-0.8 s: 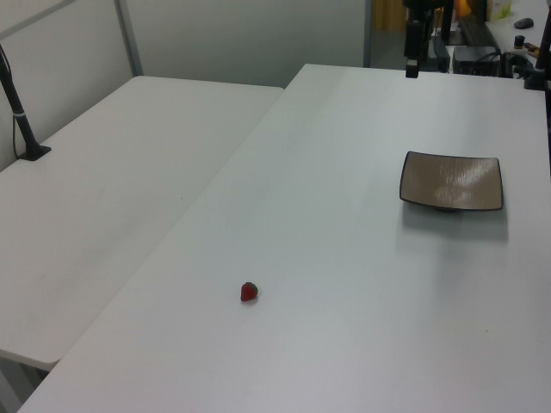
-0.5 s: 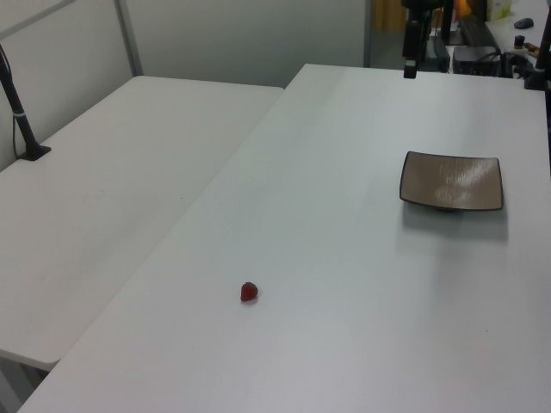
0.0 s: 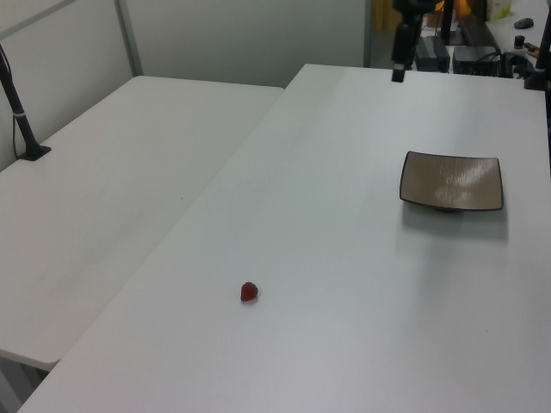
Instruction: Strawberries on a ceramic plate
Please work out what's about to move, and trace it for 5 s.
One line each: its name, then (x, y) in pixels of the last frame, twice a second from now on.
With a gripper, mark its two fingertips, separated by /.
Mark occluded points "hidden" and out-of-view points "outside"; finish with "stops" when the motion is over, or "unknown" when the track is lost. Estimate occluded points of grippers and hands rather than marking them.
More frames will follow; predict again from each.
gripper: (407, 65)/(398, 81) (377, 95)/(365, 111) (347, 126)/(335, 143) (334, 148)/(323, 167) (302, 183)/(292, 203) (277, 222)/(270, 245) (262, 250)/(258, 277) (256, 268)/(254, 297) (251, 285)/(251, 302) (249, 286)/(250, 301) (248, 290)/(249, 301)

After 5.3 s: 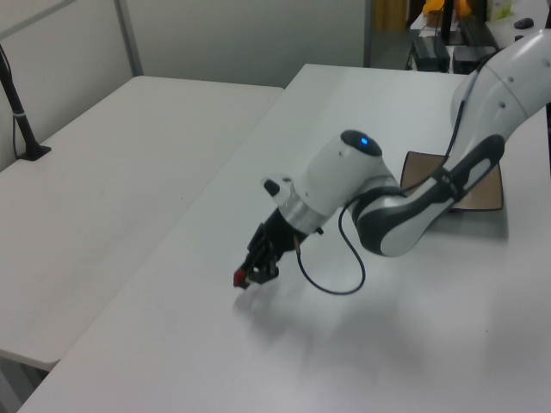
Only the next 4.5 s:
red strawberry: (241, 278) (252, 223) (316, 149) (385, 104) (418, 116) (439, 140) (454, 161) (465, 186) stops
gripper: (242, 276)/(243, 287) (252, 220)/(251, 231) (313, 151)/(312, 160) (388, 101)/(388, 109) (420, 114)/(423, 121) (441, 139)/(444, 145) (453, 150)/(456, 157) (447, 136)/(454, 153) (433, 97)/(433, 115) (424, 76)/(416, 91)

